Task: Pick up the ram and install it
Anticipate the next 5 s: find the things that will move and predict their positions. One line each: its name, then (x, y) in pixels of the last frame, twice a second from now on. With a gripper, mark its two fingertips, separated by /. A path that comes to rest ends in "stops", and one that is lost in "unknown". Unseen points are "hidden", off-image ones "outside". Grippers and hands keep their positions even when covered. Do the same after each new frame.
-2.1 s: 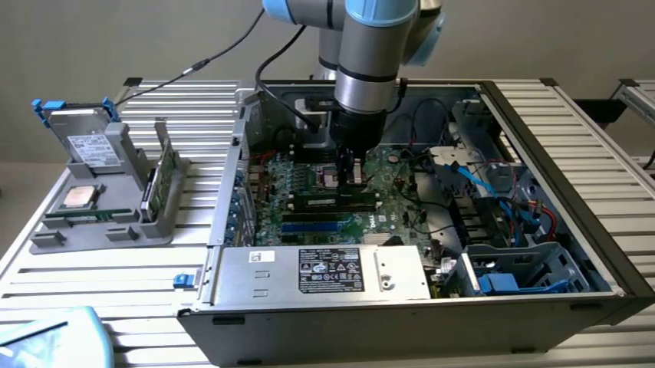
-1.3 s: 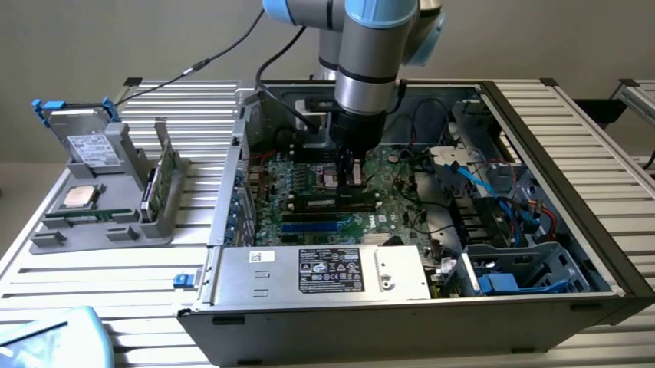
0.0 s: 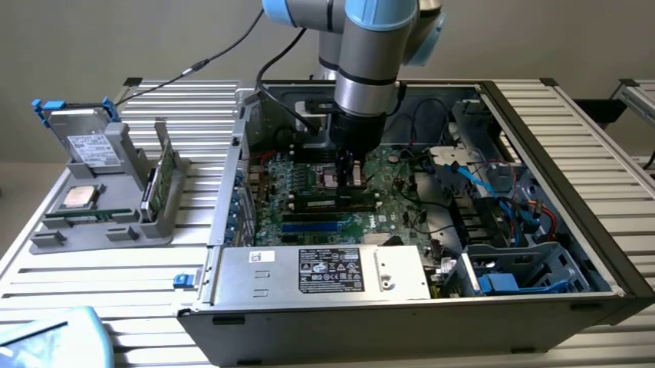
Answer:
gripper: (341, 201)/(341, 202) (342, 201)/(342, 202) (343, 201)/(343, 202) (343, 201)/(344, 203) (343, 199)/(344, 204) (343, 199)/(344, 204) (342, 196)/(345, 207) (341, 191)/(346, 211) (341, 185)/(346, 208) (340, 180)/(345, 202) (340, 177)/(345, 198)

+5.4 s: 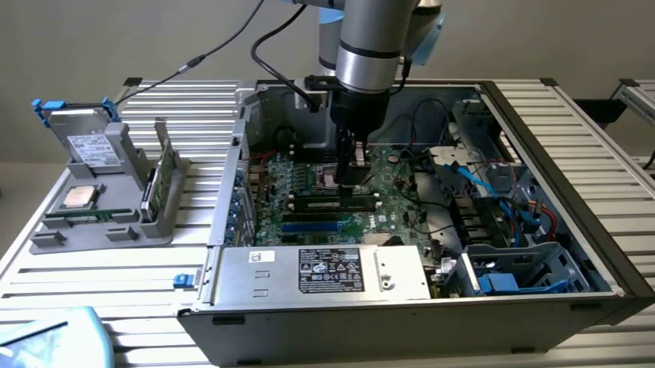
gripper: (341, 181)/(344, 194) (341, 185)/(343, 191) (342, 188)/(342, 188) (342, 188)/(342, 188) (342, 188)/(342, 188) (342, 188)/(342, 188) (348, 188)/(348, 188) (358, 188)/(358, 188) stops

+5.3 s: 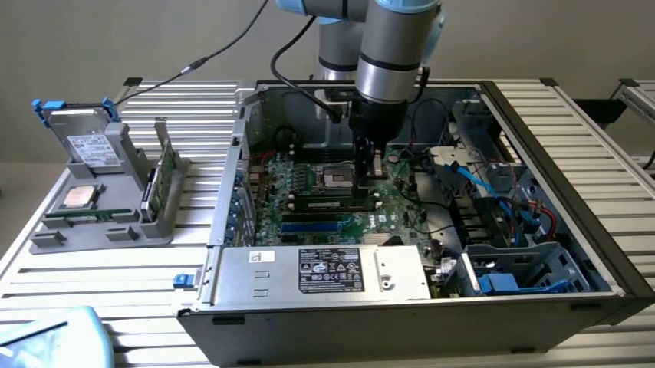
gripper: (358, 194)/(358, 194) (358, 194)/(358, 194) (358, 195)/(358, 195) (358, 195)/(358, 196) (358, 196)/(358, 196) (358, 195)/(358, 195) (354, 193)/(354, 193) (345, 194)/(345, 194) (337, 194)/(337, 194) (329, 194)/(329, 194) (323, 194)/(323, 194)

